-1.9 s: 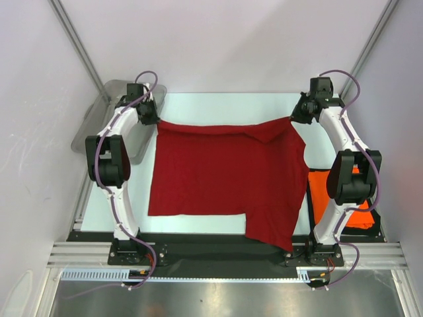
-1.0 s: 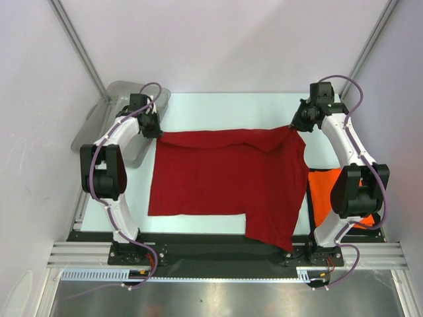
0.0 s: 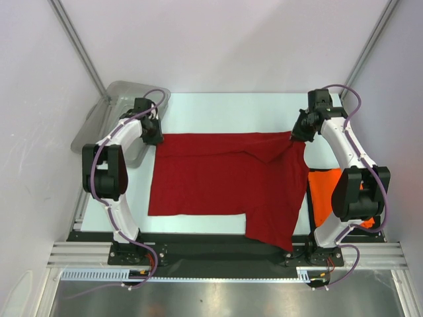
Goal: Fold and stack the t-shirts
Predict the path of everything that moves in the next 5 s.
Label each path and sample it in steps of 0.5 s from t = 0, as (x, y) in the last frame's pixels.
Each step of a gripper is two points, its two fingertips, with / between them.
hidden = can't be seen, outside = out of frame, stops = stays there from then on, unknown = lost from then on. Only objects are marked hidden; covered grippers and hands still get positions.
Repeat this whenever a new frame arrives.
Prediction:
red t-shirt: (231, 180) (231, 180) (231, 180) (231, 180) (231, 180) (234, 177) (239, 171) stops
robot's left gripper: (158, 144)/(163, 144) (171, 141)/(177, 141) (181, 145)/(185, 145) (181, 144)/(184, 144) (179, 147)/(182, 146) (180, 145)/(183, 145) (181, 137)/(185, 137) (186, 156)/(191, 156) stops
robot's right gripper: (292, 139)/(292, 139) (292, 151)/(292, 151) (288, 148)/(302, 154) (291, 129)/(301, 134) (288, 133)/(296, 137) (292, 129)/(292, 129) (288, 108)/(297, 115) (279, 128)/(288, 130) (262, 151)/(275, 150) (265, 153)/(269, 152) (266, 152)/(266, 152)

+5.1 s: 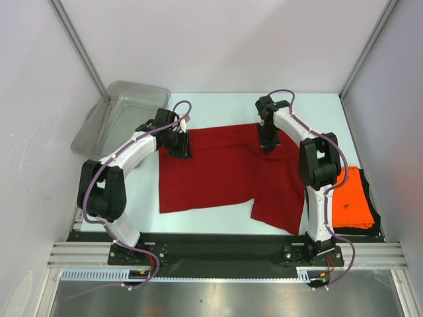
robot's left gripper: (188, 158)/(192, 158) (189, 157)/(193, 157) (189, 148)/(192, 148) (183, 145)/(186, 144) (183, 146)/(186, 145) (182, 148)/(185, 147) (182, 148)/(185, 147) (184, 148)/(190, 147) (187, 139)/(195, 139) (186, 138)/(194, 138) (185, 145)/(192, 145)
robot's right gripper: (266, 154)/(266, 154) (263, 155)/(263, 156) (275, 124)/(285, 131) (284, 118)/(293, 125) (286, 115)/(293, 121) (288, 119)/(293, 122) (294, 120)/(296, 122) (302, 120)/(312, 126) (290, 128)/(305, 135) (289, 119)/(306, 124) (290, 119)/(301, 122)

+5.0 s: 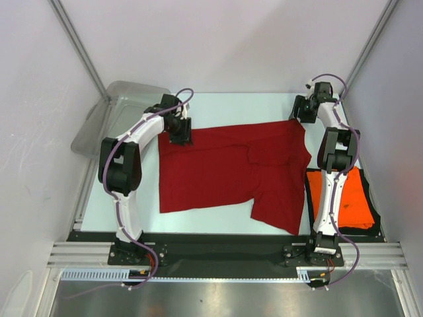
red t-shirt: (239, 170) (239, 170) (242, 168) (245, 166) (247, 165) (247, 165) (247, 165) (247, 164) (245, 160) (244, 158) (243, 156)
robot's left gripper: (185, 145)/(192, 145) (186, 142)/(192, 142) (185, 127)/(193, 127) (182, 120)/(193, 121) (178, 122)/(185, 123) (176, 125)/(185, 127) (179, 126)/(180, 126) (179, 125)/(179, 125) (176, 115)/(176, 115) (171, 111)/(172, 111) (175, 115)/(183, 116)
robot's right gripper: (290, 119)/(301, 122) (296, 123)/(296, 123) (302, 120)/(302, 120) (312, 120)/(312, 120) (312, 119)/(312, 119) (311, 120)/(311, 120) (311, 119)/(311, 119) (311, 119)/(311, 119) (308, 116)/(308, 116) (304, 112)/(304, 112) (307, 109)/(321, 114)

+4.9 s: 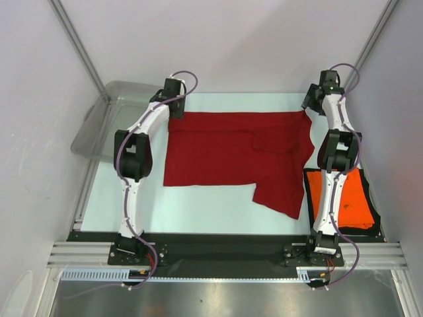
robot's left gripper: (172, 115)/(180, 116) (175, 138)/(185, 137) (173, 172)/(181, 169) (202, 160)/(209, 158) (241, 138)/(246, 136) (246, 141)/(252, 138) (251, 144)/(256, 141) (256, 145)/(260, 143) (256, 145)/(256, 145) (252, 146)/(252, 146) (244, 142)/(246, 141)
robot's right gripper: (306, 108)/(320, 114) (277, 139)/(292, 145) (286, 160)/(295, 165) (284, 144)/(293, 149) (290, 138)/(301, 143) (286, 140)/(294, 144) (286, 143)/(295, 147) (288, 144)/(295, 147) (291, 149)/(291, 149) (292, 146)/(293, 147) (293, 145)/(298, 150)

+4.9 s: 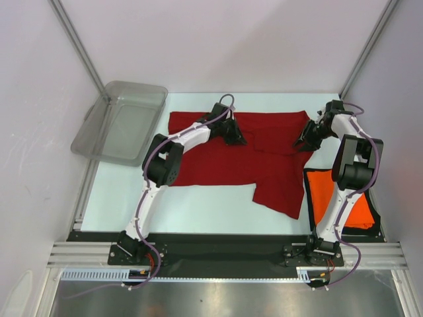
robot's left gripper: (246, 143)/(246, 143) (249, 139)/(253, 138) (256, 147)/(260, 146) (254, 148)/(260, 146) (254, 148)/(260, 147) (254, 148)/(259, 147) (253, 149)/(258, 147) (242, 143)/(248, 142) (213, 131)/(217, 130) (200, 152)/(204, 151) (167, 180)/(178, 175)
robot's right gripper: (293, 146)/(298, 150) (295, 145)/(299, 148) (294, 149)/(297, 151) (290, 150)/(295, 153) (289, 152)/(293, 155) (289, 154)/(289, 154) (296, 155)/(296, 155) (302, 133)/(309, 138) (298, 122)/(298, 122) (301, 109)/(302, 111) (294, 112)/(307, 122)

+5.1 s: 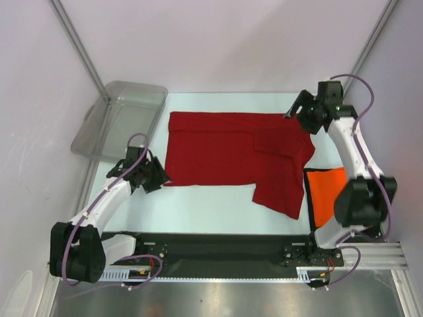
red t-shirt: (243, 157) (243, 157) (243, 157) (243, 157) (243, 156) (243, 156) (243, 156) (241, 148) (240, 140) stops
robot's left gripper: (161, 186)/(170, 181) (162, 188)/(168, 182) (166, 182)/(166, 182) (164, 179)/(164, 179) (165, 176)/(165, 176) (163, 176)/(163, 176) (157, 174)/(157, 174) (160, 156)/(160, 156) (166, 134)/(166, 134) stops
robot's right gripper: (285, 117)/(300, 127) (277, 168)/(294, 175) (284, 183)/(298, 192) (291, 202)/(300, 209) (295, 201)/(304, 207) (297, 201)/(297, 201) (297, 203)/(297, 203) (302, 167)/(302, 167) (300, 136)/(300, 136) (295, 127)/(295, 127) (295, 126)/(295, 126)

